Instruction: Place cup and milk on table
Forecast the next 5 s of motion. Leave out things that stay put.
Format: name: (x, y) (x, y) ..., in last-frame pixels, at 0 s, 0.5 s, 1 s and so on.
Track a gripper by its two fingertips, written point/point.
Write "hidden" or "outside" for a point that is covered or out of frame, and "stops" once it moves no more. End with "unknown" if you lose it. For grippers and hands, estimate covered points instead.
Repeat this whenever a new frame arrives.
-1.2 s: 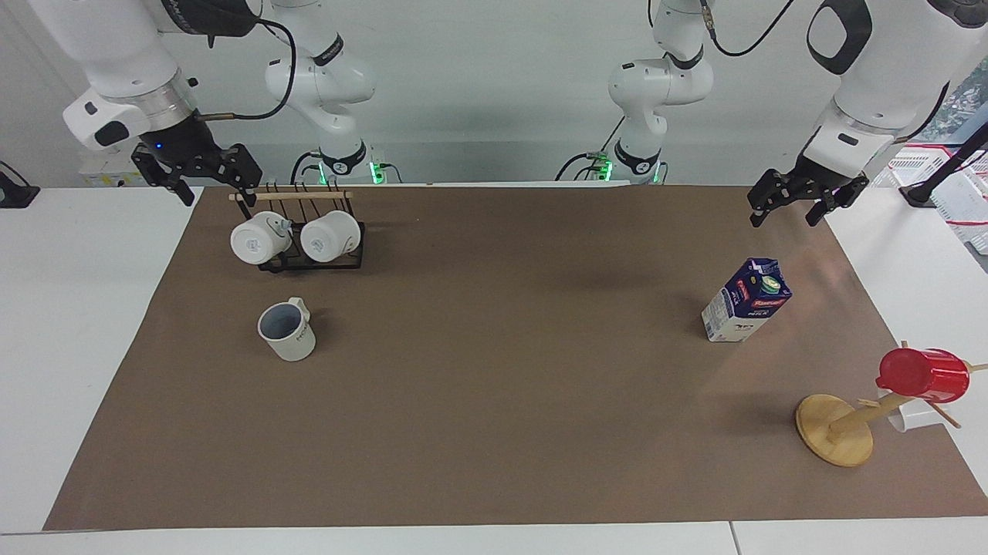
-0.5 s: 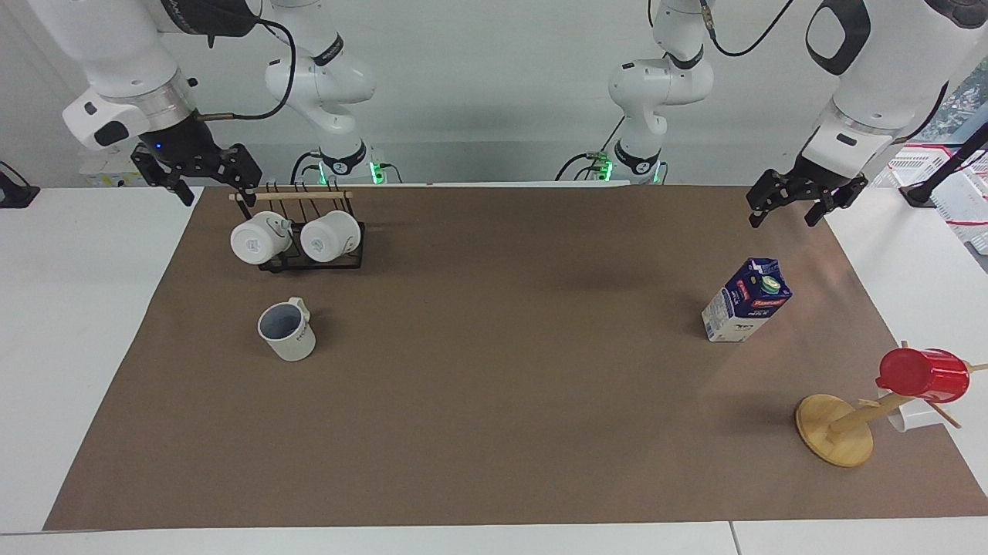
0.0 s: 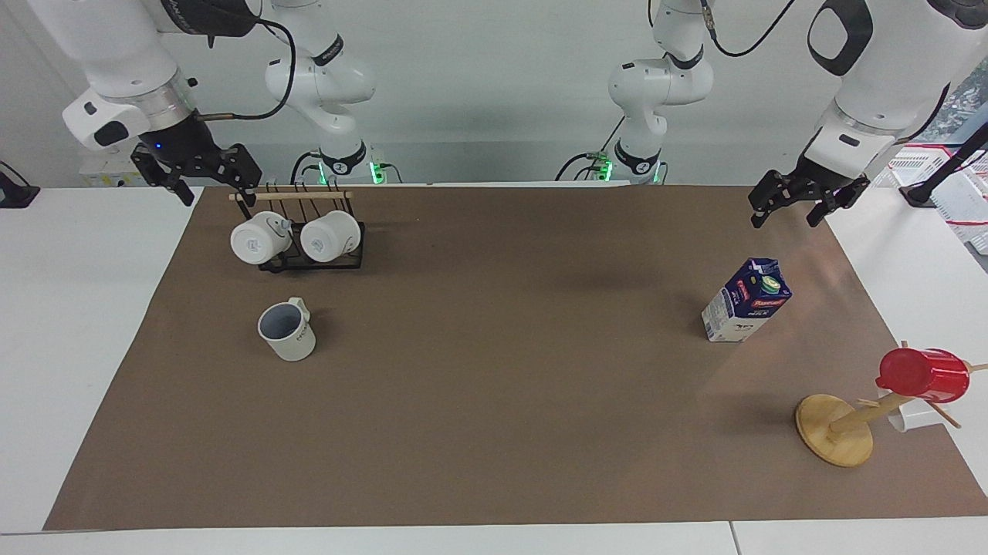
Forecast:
white mug: (287, 330) (287, 330) (287, 330) (287, 330) (287, 330) (287, 330) (299, 328) (386, 322) (443, 321) stops
blue and white milk carton: (746, 301) (746, 301) (746, 301) (746, 301) (746, 301) (750, 303) (765, 283) (774, 253) (770, 248) (713, 266) (623, 290)
robot's left gripper: (758, 225)/(810, 223) (758, 230)/(810, 229) (754, 259)/(804, 257) (749, 282)/(795, 279) (744, 285)/(788, 282) (757, 290)/(776, 288) (776, 266)/(796, 264) (792, 225)/(814, 224) (785, 227)/(806, 225) (754, 235)/(775, 232) (619, 269)/(640, 265)
robot's right gripper: (192, 201)/(249, 202) (192, 201)/(249, 202) (194, 225)/(252, 221) (202, 305)/(255, 287) (228, 343)/(276, 323) (252, 347)/(278, 334) (265, 342)/(267, 341) (369, 331)/(371, 330) (431, 327)/(433, 326) (429, 330)/(431, 329) (395, 331)/(428, 325)

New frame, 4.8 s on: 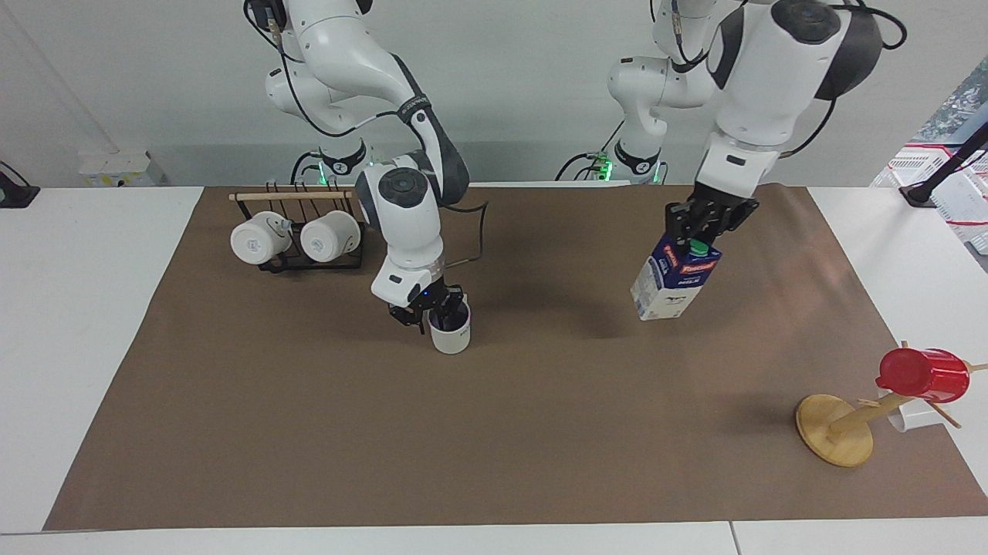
blue and white milk carton: (676, 277) (560, 304) (511, 309) stops
robot's left gripper: (684, 252)/(705, 248) (554, 285)/(574, 280) (499, 289)/(519, 285) (497, 295)/(517, 290) (498, 298)/(518, 293) (484, 298)/(527, 289) (525, 278)/(572, 266) (645, 255)/(693, 246) (735, 239)/(783, 235) (764, 210)/(814, 208) (762, 213)/(812, 210)
robot's right gripper: (423, 331)/(438, 328) (329, 310)/(380, 307) (224, 240)/(279, 242) (175, 197)/(232, 199) (185, 202)/(243, 202) (195, 201)/(255, 200) stops

